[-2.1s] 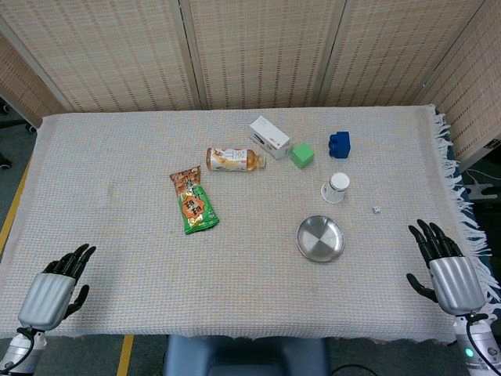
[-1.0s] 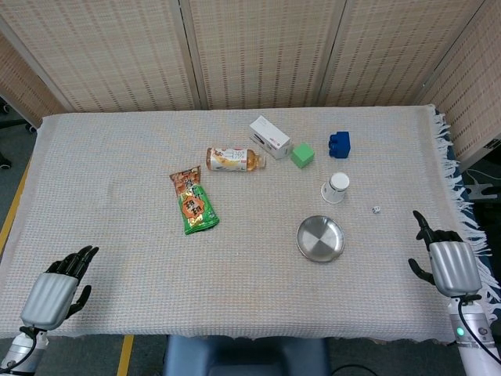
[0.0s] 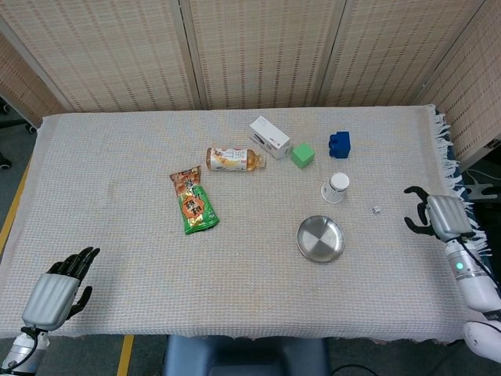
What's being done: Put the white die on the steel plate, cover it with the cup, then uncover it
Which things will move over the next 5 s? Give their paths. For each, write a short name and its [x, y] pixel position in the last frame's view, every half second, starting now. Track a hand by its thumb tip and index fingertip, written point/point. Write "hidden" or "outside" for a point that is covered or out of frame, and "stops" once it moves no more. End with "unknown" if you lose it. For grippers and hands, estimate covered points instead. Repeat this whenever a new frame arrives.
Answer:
small white die: [377, 210] [377, 210] [377, 210] [377, 210] [377, 210] [377, 210] [377, 210] [377, 210] [377, 209] [373, 210] [355, 217]
right robot hand: [406, 219]/[405, 192] [403, 211]/[402, 196] [397, 214]/[396, 199] [392, 215]/[391, 204] [384, 212]/[384, 202] [380, 211]/[379, 203] [376, 213]/[375, 204] [376, 212]/[376, 205] [376, 212]/[375, 206] [372, 213]/[373, 206] [354, 221]/[354, 213]

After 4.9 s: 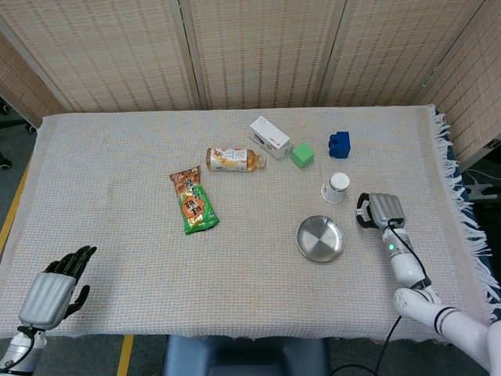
small white die: [359, 212] [336, 238] [318, 241] [314, 241] [314, 241] [314, 241] [314, 241] [314, 241] [314, 241] hidden hidden
white paper cup: [335, 188] [335, 188] [335, 188] [335, 188] [335, 188] [335, 188] [334, 188] [323, 195] [312, 219] [318, 240] [319, 234]
right robot hand: [359, 215]/[359, 208] [337, 242]/[335, 233] [330, 247]/[324, 229] [327, 217]/[322, 190] [326, 196]/[322, 168] [336, 193]/[332, 165] [335, 195]/[333, 171] [324, 203]/[322, 179] [315, 226]/[310, 202] [321, 248]/[314, 225] [321, 242]/[314, 221]

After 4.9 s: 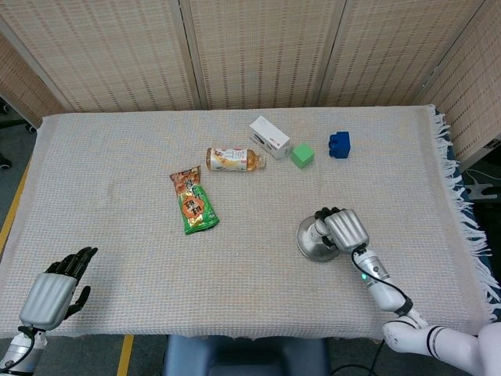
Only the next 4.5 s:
white paper cup: [320, 230] [312, 248] [316, 238] [313, 241] [314, 240] [315, 233] [329, 217] [354, 205] [357, 209] [356, 210]
round steel plate: [320, 238] [315, 250] [317, 245] [315, 246] [315, 247] [316, 244] stops
right robot hand: [323, 238]/[315, 217] [314, 257]/[306, 235] [317, 248]/[310, 226] [314, 251]/[307, 230] [314, 250]/[308, 229] [316, 244]/[309, 221] [329, 229]/[324, 205] [352, 215]/[350, 193] [358, 221]/[354, 190] [360, 238]/[355, 198]

